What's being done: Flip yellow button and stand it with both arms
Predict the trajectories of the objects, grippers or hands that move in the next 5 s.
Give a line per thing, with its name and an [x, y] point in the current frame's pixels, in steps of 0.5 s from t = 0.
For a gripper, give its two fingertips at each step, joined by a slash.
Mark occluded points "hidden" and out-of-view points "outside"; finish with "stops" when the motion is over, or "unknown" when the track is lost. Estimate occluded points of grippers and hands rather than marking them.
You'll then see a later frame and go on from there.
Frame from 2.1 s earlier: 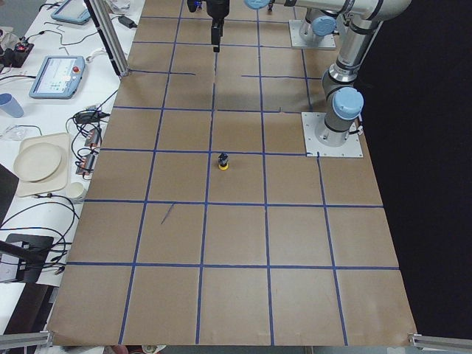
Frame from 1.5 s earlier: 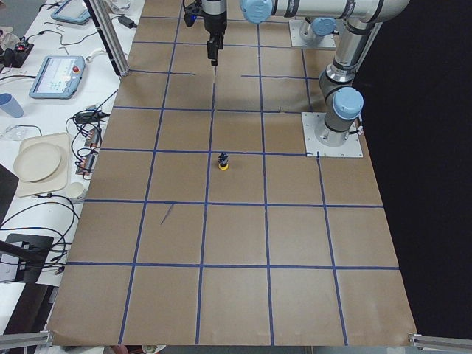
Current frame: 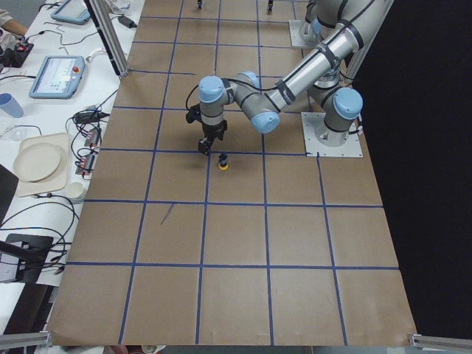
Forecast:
yellow push button with black body: [223, 161] [223, 161] [223, 161] [223, 161] [223, 161] [223, 161] [223, 159] [224, 142] [226, 104] [227, 81] hidden
robot's left gripper: [208, 155]/[221, 141] [215, 165]/[227, 151] [216, 166]/[227, 152] [218, 165]/[229, 151] [218, 164]/[229, 152] [220, 164]/[228, 153] [221, 161]/[226, 155] [223, 142]/[227, 136] [225, 101]/[229, 94] [226, 61]/[229, 53] [230, 29]/[233, 20]

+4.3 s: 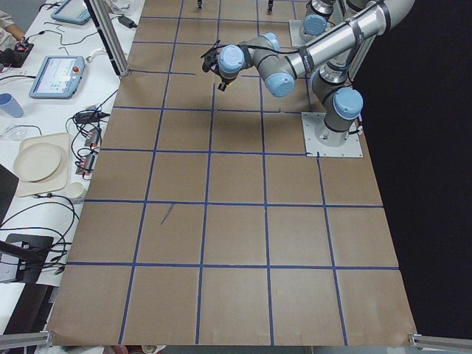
robot's left gripper: [226, 78]/[229, 70] [228, 40]/[231, 31] [230, 17]/[232, 7] [231, 7]/outside [232, 3]/outside [233, 1]/outside stops

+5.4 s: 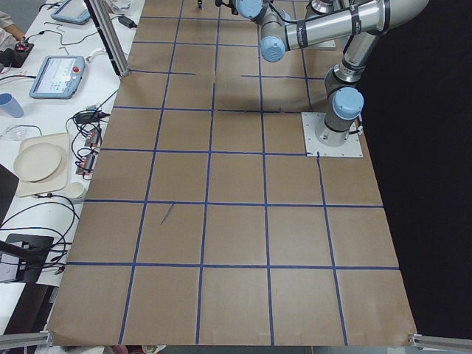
robot's left gripper: outside outside outside outside [233, 1]/outside [230, 7]/outside [216, 24]/outside [206, 49]/[205, 27] [199, 60]/[197, 39] [198, 54]/[198, 38] [204, 47]/[207, 35]

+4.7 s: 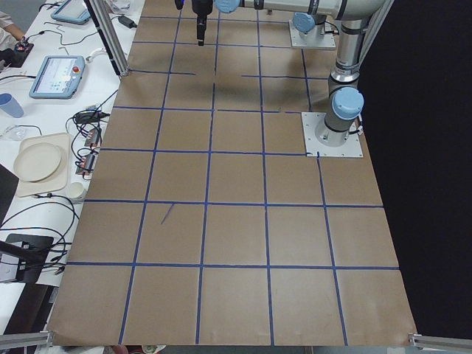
robot's left gripper: [201, 48]/[202, 34] [208, 52]/[211, 38] [225, 58]/[226, 41] [219, 57]/[220, 42] [213, 54]/[216, 41] stops
robot's right gripper: outside outside outside outside outside outside [227, 0]/outside [227, 0]/outside outside outside outside

